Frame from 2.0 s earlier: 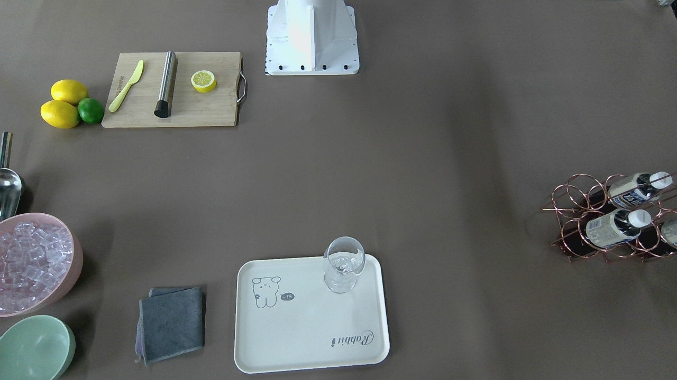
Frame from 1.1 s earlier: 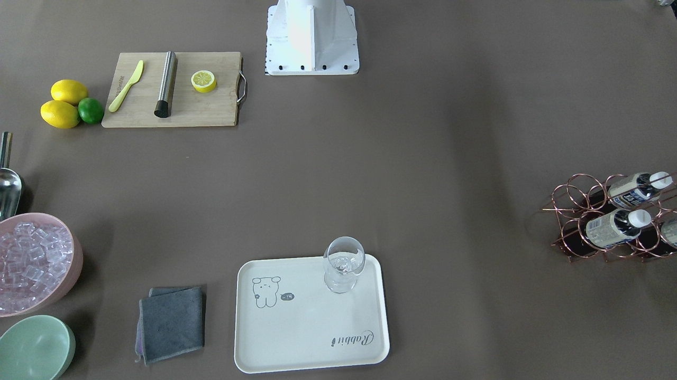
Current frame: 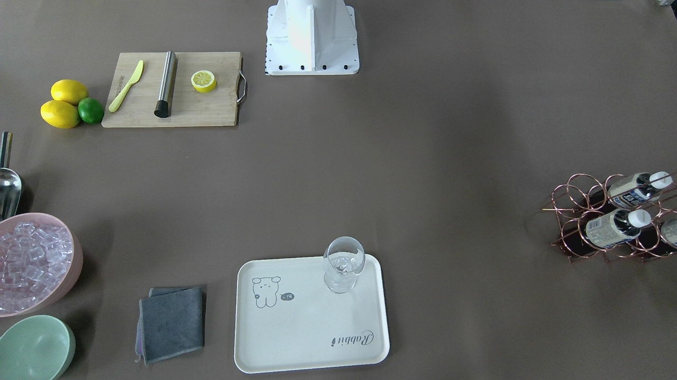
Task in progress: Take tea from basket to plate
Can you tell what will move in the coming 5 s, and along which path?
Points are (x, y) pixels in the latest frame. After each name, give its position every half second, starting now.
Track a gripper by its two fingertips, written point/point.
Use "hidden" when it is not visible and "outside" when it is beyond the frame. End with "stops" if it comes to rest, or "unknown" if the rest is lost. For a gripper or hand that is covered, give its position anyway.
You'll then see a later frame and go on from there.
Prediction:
copper wire basket: (620, 216) (620, 216) (620, 216) (620, 216) (620, 216) (620, 216) (620, 212) (620, 204) (620, 197) (553, 166) (484, 135)
white-capped tea bottle: (605, 231) (605, 231) (605, 231) (605, 231) (605, 231) (605, 230) (606, 227) (608, 223) (609, 219) (536, 187) (460, 155)
white-capped tea bottle: (628, 192) (628, 192) (628, 192) (628, 192) (628, 192) (628, 191) (628, 187) (628, 180) (627, 173) (560, 142) (491, 110)
white-capped tea bottle: (671, 234) (671, 234) (671, 234) (671, 234) (671, 234) (671, 234) (671, 227) (672, 216) (673, 204) (608, 178) (540, 151)
robot's left gripper: outside outside outside outside outside outside (676, 146)/outside outside outside outside (598, 72)/(604, 83)

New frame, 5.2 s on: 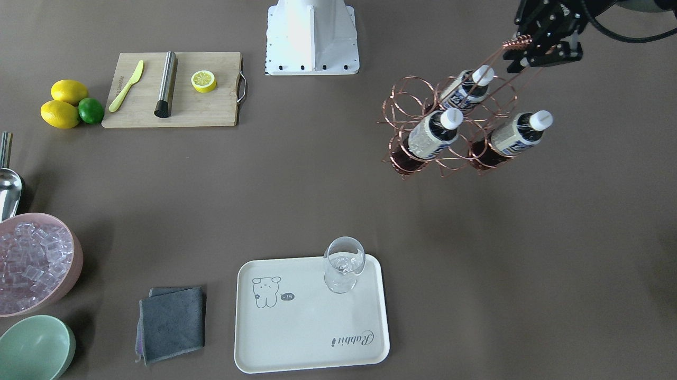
copper wire basket: (453, 121) (391, 124) (358, 122) (340, 119) (322, 115) (316, 115) stops
white-capped tea bottle: (426, 140) (357, 142) (321, 139) (303, 135) (285, 130) (279, 129) stops
white-capped tea bottle: (460, 96) (393, 102) (358, 103) (340, 102) (322, 100) (316, 100) stops
white-capped tea bottle: (510, 139) (440, 143) (403, 143) (383, 140) (363, 137) (357, 137) stops
robot's left gripper: (534, 65)/(538, 76) (415, 59)/(417, 70) (354, 61)/(355, 72) (326, 61)/(326, 71) (316, 62)/(316, 71) stops
robot's right gripper: outside outside outside outside outside outside (33, 158)/outside (151, 143)/(108, 178) (220, 107)/(187, 143) (255, 82)/(228, 117) (262, 84)/(237, 116)

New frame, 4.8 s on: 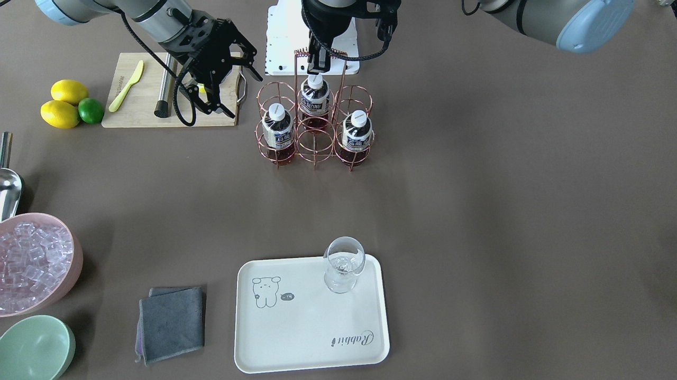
white-capped tea bottle: (278, 131) (278, 131) (278, 131) (278, 131) (278, 131) (278, 131) (279, 130) (279, 129) (279, 126) (279, 116) (278, 107)
robot's right gripper: (260, 83)/(235, 116) (267, 88)/(245, 117) (278, 91)/(257, 119) (283, 92)/(263, 118) (284, 98)/(266, 122) (284, 100)/(268, 122) (285, 103)/(271, 121) (283, 106)/(274, 117) (284, 101)/(275, 113) (284, 89)/(276, 102) (282, 78)/(275, 90)

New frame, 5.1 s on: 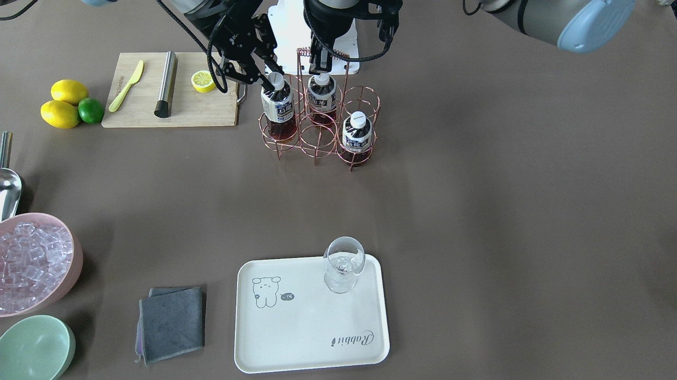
copper wire basket: (318, 114) (316, 116) (313, 118) (311, 120) (313, 121) (323, 123) (400, 137) (475, 136) (549, 135) (590, 154) (611, 180)
white-capped tea bottle: (278, 106) (271, 105) (265, 104) (254, 106) (236, 122) (218, 164) (230, 209) (249, 247) (269, 286) (278, 302) (281, 306)
white-capped tea bottle: (322, 99) (318, 100) (314, 102) (312, 103) (314, 104) (328, 107) (403, 116) (479, 116) (554, 115) (596, 135) (617, 162)
white-capped tea bottle: (357, 138) (355, 139) (353, 141) (352, 142) (355, 144) (370, 148) (451, 155) (526, 156) (601, 157) (638, 181) (655, 211)
robot's left gripper: (314, 65)/(314, 74) (314, 64)/(314, 74) (315, 64)/(315, 73) (316, 62)/(316, 72) (316, 62)/(316, 71) (334, 65)/(334, 74) (418, 68)/(420, 77) (534, 74)/(537, 84) (624, 75)/(627, 85) (675, 84)/(676, 94) outside
robot's right gripper: (281, 77)/(273, 90) (272, 76)/(264, 89) (262, 72)/(253, 86) (251, 66)/(241, 81) (226, 83)/(213, 99) (212, 128)/(194, 144) (230, 187)/(210, 202) (248, 246)/(227, 260) (272, 284)/(252, 298) (294, 287)/(277, 301) (284, 292)/(268, 305)

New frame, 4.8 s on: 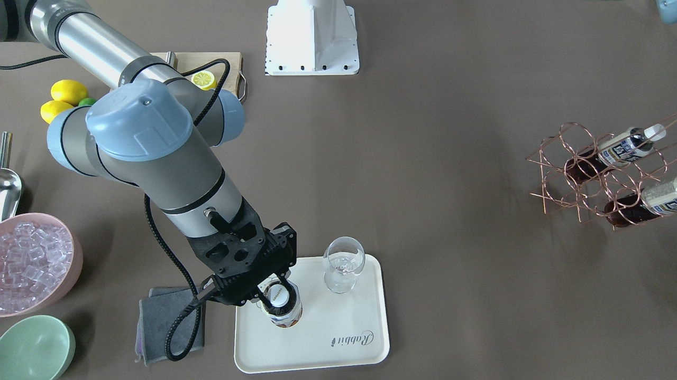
copper wire basket: (607, 172) (617, 193) (626, 215) (632, 230) (630, 234) stops
white-capped tea bottle: (612, 154) (626, 177) (639, 199) (647, 214) (644, 212) (642, 212) stops
white-capped tea bottle: (652, 203) (660, 225) (669, 247) (675, 263) stops
robot's right gripper: (289, 290)/(272, 304) (278, 293)/(262, 306) (275, 293)/(259, 306) (273, 291)/(257, 304) (272, 289)/(257, 302) (283, 269)/(244, 302) (287, 260)/(242, 298) (273, 242)/(225, 282) (191, 222)/(135, 260) (65, 204)/(4, 241) outside

